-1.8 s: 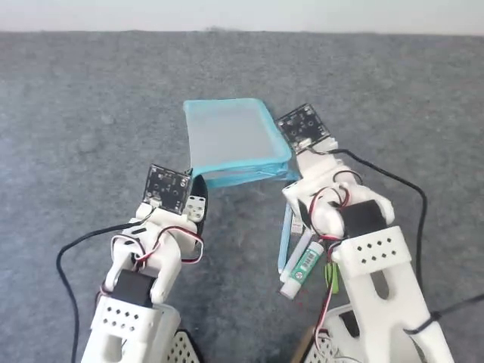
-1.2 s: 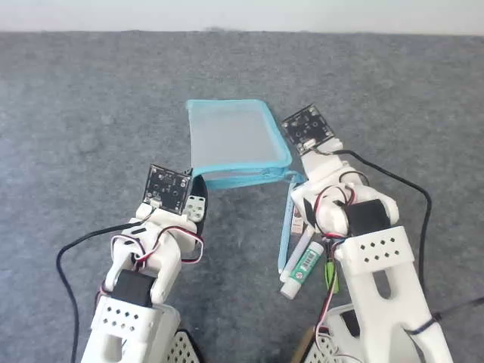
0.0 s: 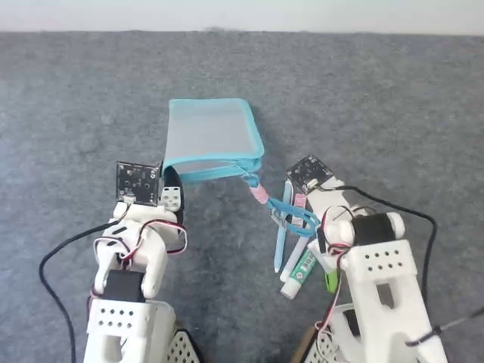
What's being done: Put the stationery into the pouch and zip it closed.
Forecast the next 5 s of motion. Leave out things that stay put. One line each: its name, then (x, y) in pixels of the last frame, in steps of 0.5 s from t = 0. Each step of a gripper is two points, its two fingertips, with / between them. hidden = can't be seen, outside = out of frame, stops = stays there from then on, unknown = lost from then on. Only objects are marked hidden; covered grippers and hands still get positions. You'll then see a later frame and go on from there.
green and black pen: (329, 247) (329, 247) (329, 247) (334, 221) (335, 206) (337, 210) (337, 214) (335, 216) (330, 188) (253, 212) (239, 195)
right gripper: (313, 218)/(337, 206) (312, 230)/(334, 219) (318, 240)/(333, 236) (329, 216)/(340, 214) (331, 205)/(343, 203) (331, 209)/(350, 207) (331, 216)/(347, 213) (331, 222)/(342, 220) (328, 197)/(338, 194) (253, 216)/(260, 210) (238, 200)/(246, 194)

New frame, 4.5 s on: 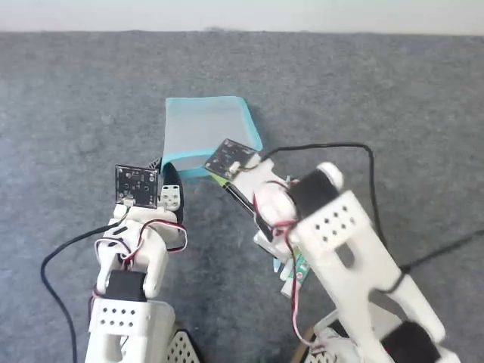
green and black pen: (253, 212) (239, 195) (222, 169) (206, 151) (189, 127) stops
green and white glue stick: (301, 269) (301, 269) (301, 269) (301, 269) (301, 269) (301, 269) (301, 269) (314, 303) (318, 312) stops
light blue pen: (283, 225) (283, 225) (283, 225) (283, 225) (283, 225) (283, 225) hidden (263, 216) (270, 214) stops
left gripper: (161, 158)/(168, 163) (161, 158)/(168, 163) (174, 161)/(181, 167) stops
right gripper: (253, 216)/(260, 210) (238, 200)/(246, 194) (224, 177)/(233, 171) (216, 169)/(230, 159) (224, 175)/(246, 161) (264, 218)/(285, 209) (273, 251)/(296, 245) (279, 257)/(299, 253) (292, 249)/(311, 244) (303, 249)/(319, 242) (300, 280)/(306, 262)

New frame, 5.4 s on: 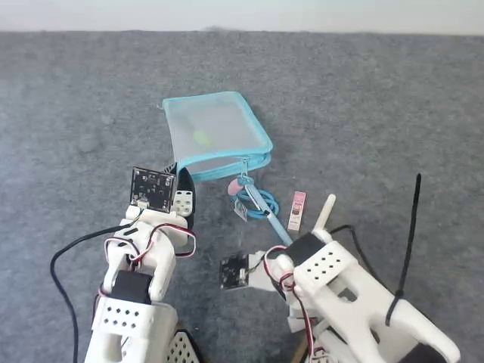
green and white glue stick: (319, 315) (320, 316) (321, 318) hidden (340, 292) (337, 277) (337, 274) (338, 270) (341, 259) (342, 253) (342, 254)
right gripper: (301, 295)/(303, 276) (294, 313)/(289, 296) (289, 327)/(277, 312) (301, 313)/(293, 295) (318, 287)/(318, 267) (327, 256)/(335, 237) (326, 263)/(332, 243) (325, 261)/(332, 243) (332, 233)/(345, 218) (339, 227)/(353, 213) (346, 254)/(356, 237)

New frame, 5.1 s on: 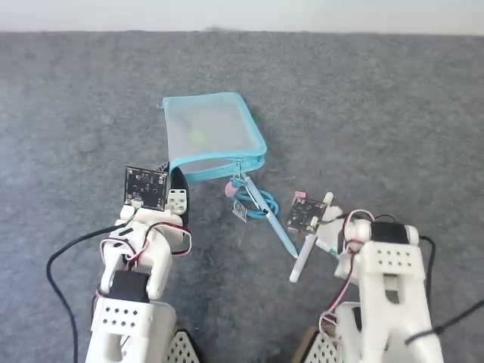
blue mesh zipper pouch: (213, 136) (213, 136) (213, 136) (213, 136) (213, 136) (213, 136) (213, 136) (213, 136) (214, 136) (215, 135) (232, 139)
green and white glue stick: (342, 255) (348, 235) (348, 208) (345, 200) (346, 200) (345, 197) (344, 199) (297, 201) (250, 203) hidden hidden
left gripper: (168, 162)/(175, 167) (168, 162)/(175, 167) (168, 162)/(175, 167) (168, 162)/(175, 167) (168, 162)/(175, 167) (168, 162)/(175, 167) (168, 162)/(175, 167) (168, 162)/(175, 167) (170, 162)/(177, 168) (178, 165)/(185, 170) (193, 170)/(200, 176)
right gripper: (348, 259)/(356, 242) (346, 240)/(358, 229) (341, 211)/(357, 206) (337, 203)/(359, 199) (338, 204)/(359, 200) (337, 207)/(355, 203) (337, 207)/(353, 203) (294, 212)/(308, 205) (247, 211)/(259, 200) (228, 183)/(240, 173) (229, 172)/(243, 162)

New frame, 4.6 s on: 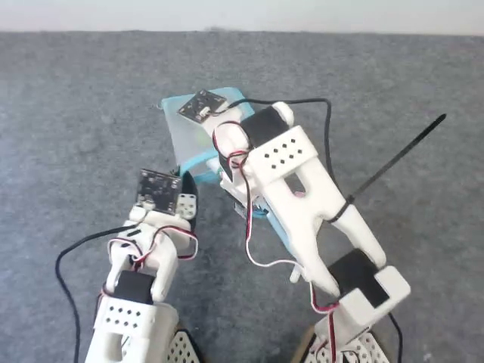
blue mesh zipper pouch: (216, 135) (237, 140) (230, 142) (224, 141) stops
green and black pen: (191, 127) hidden hidden (225, 122) stops
green and white glue stick: hidden hidden (209, 138) (208, 119) stops
cream and lavender pen: (312, 237) (312, 237) (312, 237) (312, 237) (312, 237) (312, 237) (322, 190) hidden hidden hidden (321, 190)
left gripper: (179, 166)/(186, 171) (197, 171)/(203, 177) (197, 171)/(203, 177) (178, 169)/(185, 175) stops
right gripper: (225, 178)/(237, 167) (230, 171)/(244, 160) (235, 166)/(256, 151) (301, 197)/(322, 193) (291, 228)/(314, 224) (298, 242)/(318, 235) (315, 183)/(328, 180) (293, 195)/(310, 189) (279, 208)/(297, 199) (274, 221)/(290, 212) (269, 233)/(283, 225)

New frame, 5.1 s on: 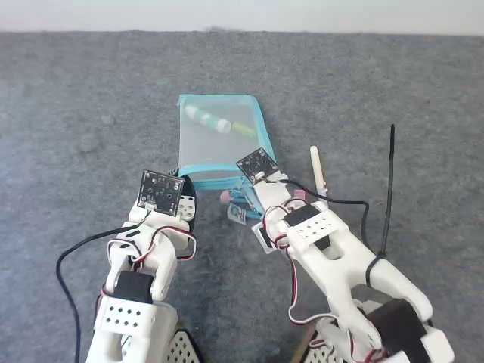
light blue pen: (265, 219) (307, 194) (331, 188) (335, 195) (335, 200) (319, 198) (290, 200) (280, 208) (275, 209) (270, 209) (267, 209)
small pink box: (298, 209) (308, 209) (311, 209) (311, 209) (311, 209) (311, 209) hidden hidden hidden hidden hidden
right gripper: (268, 236)/(282, 228) (306, 206)/(316, 203) (327, 199)/(339, 197) (331, 206)/(345, 204) (332, 213)/(346, 211) (320, 218)/(330, 215) (298, 228)/(308, 222) (289, 234)/(297, 227) (278, 227)/(287, 219) (268, 220)/(276, 211) (262, 216)/(269, 206)

